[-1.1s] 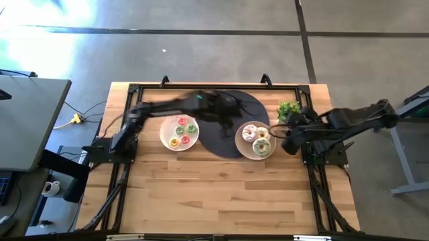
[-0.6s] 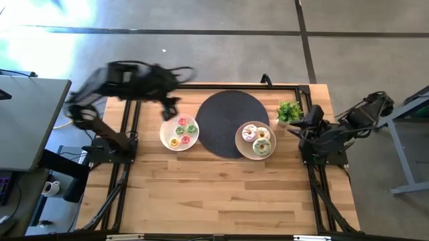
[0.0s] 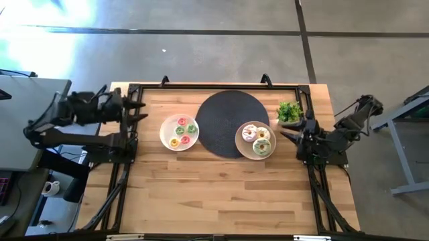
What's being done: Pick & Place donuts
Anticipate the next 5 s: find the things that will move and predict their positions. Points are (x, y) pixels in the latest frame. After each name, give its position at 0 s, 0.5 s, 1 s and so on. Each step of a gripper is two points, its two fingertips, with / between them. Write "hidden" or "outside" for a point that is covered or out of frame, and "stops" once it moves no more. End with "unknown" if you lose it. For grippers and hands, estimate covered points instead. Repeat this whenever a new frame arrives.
robot's left gripper: (147, 106)/(149, 115) (157, 117)/(158, 125) (168, 124)/(170, 132) (171, 126)/(172, 134) (171, 126)/(172, 135) (171, 126)/(172, 135) (171, 127)/(172, 135) (171, 127)/(172, 135) (171, 127)/(172, 135) (171, 127)/(172, 135) (172, 138)/(172, 146)
robot's right gripper: (281, 133)/(282, 128) (273, 132)/(276, 127) (271, 128)/(274, 124) (266, 131)/(268, 126) (264, 130)/(265, 125) (266, 132)/(267, 127) stops

